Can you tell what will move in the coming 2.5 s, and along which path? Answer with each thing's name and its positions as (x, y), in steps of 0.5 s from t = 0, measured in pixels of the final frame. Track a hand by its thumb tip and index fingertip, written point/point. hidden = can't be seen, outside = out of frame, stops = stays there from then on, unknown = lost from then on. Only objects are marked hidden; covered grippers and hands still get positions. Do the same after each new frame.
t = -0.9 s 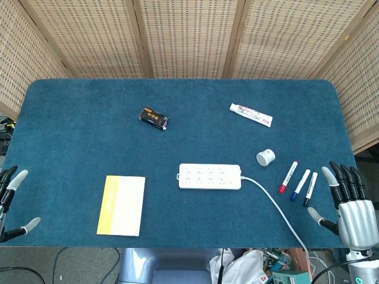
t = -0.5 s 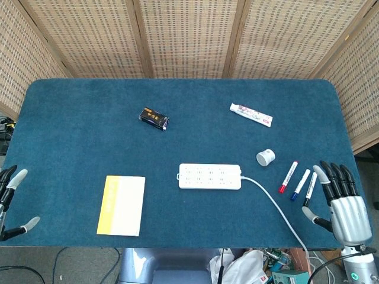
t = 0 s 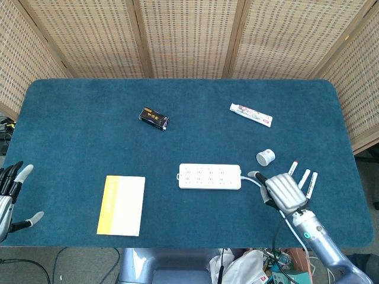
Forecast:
right robot hand: (263, 189)/(249, 174) (244, 184)/(232, 174) (239, 187)/(229, 178) (238, 183)/(229, 175) (238, 183)/(229, 175) (237, 181)/(227, 171)

